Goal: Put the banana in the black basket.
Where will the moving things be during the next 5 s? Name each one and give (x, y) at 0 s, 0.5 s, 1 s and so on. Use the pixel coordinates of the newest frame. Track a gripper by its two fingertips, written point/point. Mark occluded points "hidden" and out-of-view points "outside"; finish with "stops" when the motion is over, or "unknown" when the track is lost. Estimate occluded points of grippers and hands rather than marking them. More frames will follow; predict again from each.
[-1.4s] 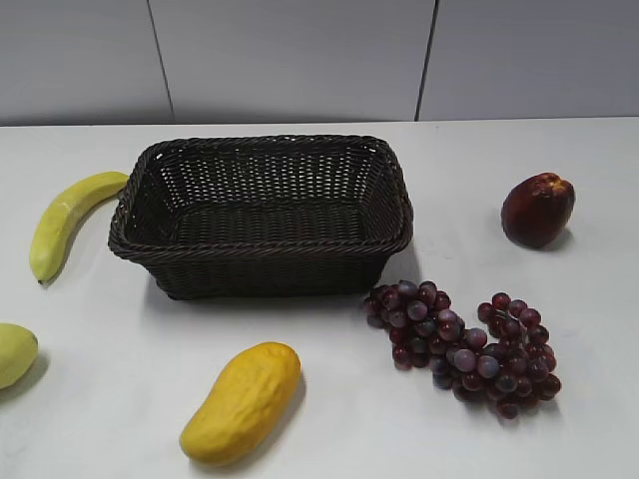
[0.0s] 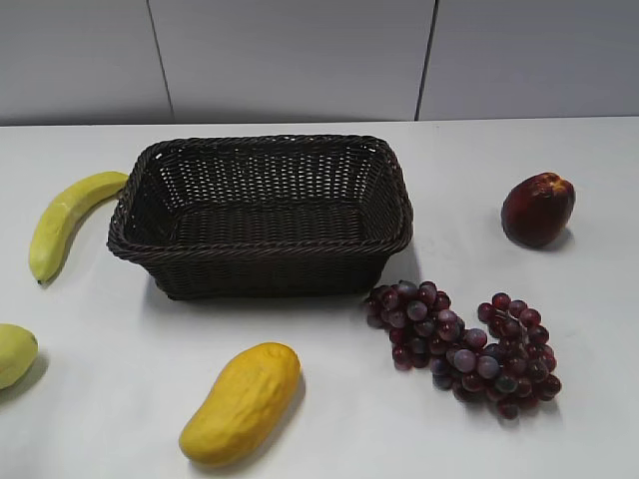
yellow banana: (68, 216) (68, 216) (68, 216) (68, 216) (68, 216) (68, 215) (83, 191) (132, 118) (182, 59) (241, 165) (254, 211)
robot's left gripper: outside outside outside/(33, 183) (14, 202)/(67, 208) (35, 210)/(84, 217) (44, 223)/(85, 229) (40, 205)/(72, 211) (10, 81)/(47, 90) (168, 53)/(202, 71) (236, 110)/(264, 135) (223, 109)/(268, 149)

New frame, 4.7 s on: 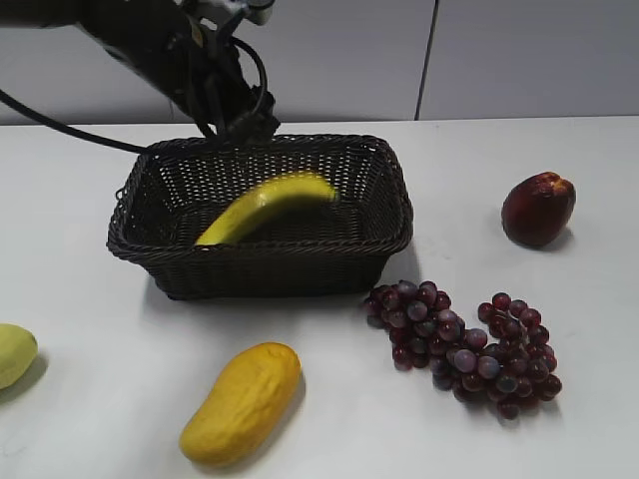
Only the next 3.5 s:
robot's left gripper: (229, 108)/(271, 145) (203, 89)/(251, 129) (7, 80)/(71, 103) outside outside outside stops

